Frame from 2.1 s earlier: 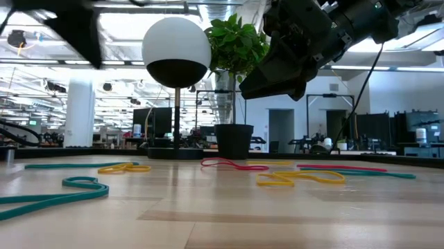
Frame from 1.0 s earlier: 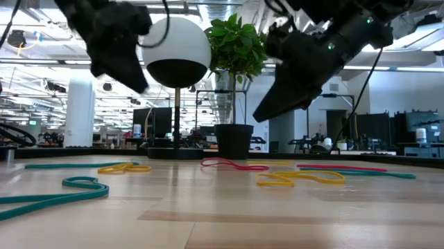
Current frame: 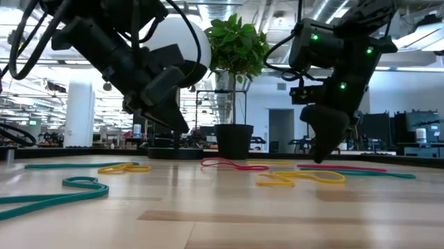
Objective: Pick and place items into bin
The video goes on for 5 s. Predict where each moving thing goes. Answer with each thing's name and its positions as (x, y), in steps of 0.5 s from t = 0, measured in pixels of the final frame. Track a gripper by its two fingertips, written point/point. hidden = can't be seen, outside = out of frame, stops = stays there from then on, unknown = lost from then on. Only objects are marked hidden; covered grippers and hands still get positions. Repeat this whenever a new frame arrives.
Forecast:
red rubber band: (341, 167) (337, 167) (333, 166) (248, 133) (229, 116) (230, 112) (238, 118) (243, 120) (231, 110) (224, 104) (228, 110)
robot's left gripper: (183, 130)/(187, 130) (185, 129)/(188, 129) (185, 129)/(189, 129) (202, 111)/(206, 110) (210, 97)/(214, 95) (218, 84)/(222, 81) (222, 79)/(225, 76) (220, 82)/(223, 81) (220, 84)/(222, 82) stops
robot's right gripper: (318, 163)/(322, 160) (322, 174)/(325, 170) (304, 159)/(304, 159) (242, 92)/(242, 92) (235, 79)/(235, 79) (234, 78)/(234, 78) (232, 74)/(232, 74) (234, 78)/(234, 78) (233, 76)/(233, 76) (229, 64)/(229, 64) (231, 69)/(231, 71)

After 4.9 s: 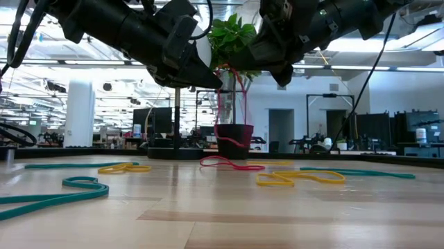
red rubber band: (232, 107) (210, 123) hidden hidden hidden hidden hidden hidden hidden hidden hidden
robot's left gripper: (220, 83)/(220, 83) (215, 83)/(215, 83) (145, 1)/(145, 1) outside outside outside outside outside outside (71, 70)/(66, 68) (145, 42)/(147, 42)
robot's right gripper: (229, 66)/(230, 66) (236, 76)/(237, 83) (251, 98)/(252, 103) (253, 100)/(255, 107) (253, 100)/(255, 106) (253, 100)/(255, 106) (253, 100)/(255, 106) (253, 100)/(255, 106) (251, 100)/(253, 106) (245, 127)/(248, 129) (221, 146)/(224, 146)

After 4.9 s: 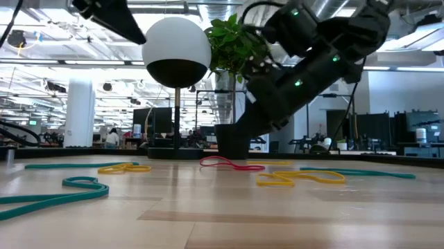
red rubber band: (232, 164) (232, 164) (226, 146) (219, 124) (214, 112) (214, 114) (221, 117) (217, 121) (216, 122) (199, 111) (174, 93)
robot's left gripper: (141, 44)/(143, 44) (151, 64)/(154, 66) (146, 57)/(148, 58) (128, 43)/(131, 42) (156, 41)/(155, 34) (197, 67)/(199, 63) (209, 73)/(212, 70) (203, 85)/(207, 82) (205, 83)/(205, 83) (201, 86)/(201, 86) (155, 7)/(155, 7)
robot's right gripper: (225, 142)/(228, 142) (214, 165)/(218, 163) (217, 165)/(218, 164) (206, 116)/(206, 116) (203, 76)/(203, 76) (203, 78)/(203, 78) (204, 81)/(204, 81) (205, 82)/(205, 82) (206, 83)/(206, 83) (206, 82)/(209, 86) (224, 94)/(225, 97)

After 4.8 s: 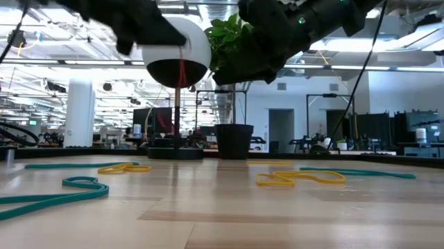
robot's left gripper: (187, 44)/(187, 44) outside outside outside outside outside outside outside (117, 19)/(115, 11) (140, 24)/(142, 21) (141, 24)/(144, 21)
robot's right gripper: (214, 80)/(216, 83) (229, 100)/(230, 103) (229, 100)/(231, 103) (229, 100)/(231, 103) (228, 100)/(230, 103) (227, 99)/(230, 102) (227, 99)/(230, 102) (227, 100)/(229, 102) (246, 115)/(249, 115) (280, 134)/(282, 133) (279, 161)/(278, 159)

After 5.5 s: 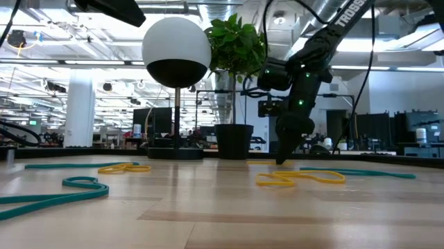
yellow rubber band: (269, 163) (262, 162) (217, 64) (206, 66) (196, 68) (180, 86) (165, 111) hidden hidden hidden hidden
robot's left gripper: (141, 24)/(144, 21) (141, 24)/(144, 21) (143, 29)/(146, 25) (174, 60)/(178, 61) (182, 61)/(188, 63) (186, 69)/(187, 69) (136, 74)/(136, 74) outside outside outside outside
robot's right gripper: (283, 172)/(282, 171) (266, 161)/(266, 161) (209, 49)/(209, 49) (198, 45)/(198, 45) (199, 48)/(199, 48) (208, 71)/(209, 73) (244, 111)/(244, 114) (248, 113)/(248, 117) stops

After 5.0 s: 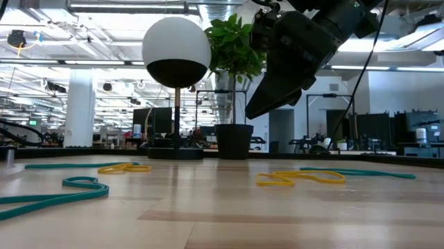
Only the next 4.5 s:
robot's left gripper: outside outside outside outside outside (108, 10)/(110, 6) (102, 85)/(103, 82) (126, 113)/(127, 111) (130, 118)/(132, 116) (131, 118)/(133, 116)
robot's right gripper: (248, 113)/(248, 117) (247, 113)/(248, 117) (247, 112)/(247, 116) (272, 123)/(272, 126) (353, 145)/(353, 145) (356, 148)/(354, 149) (338, 146)/(337, 146) (337, 144)/(336, 144) (344, 147)/(342, 147) (355, 185)/(352, 181)

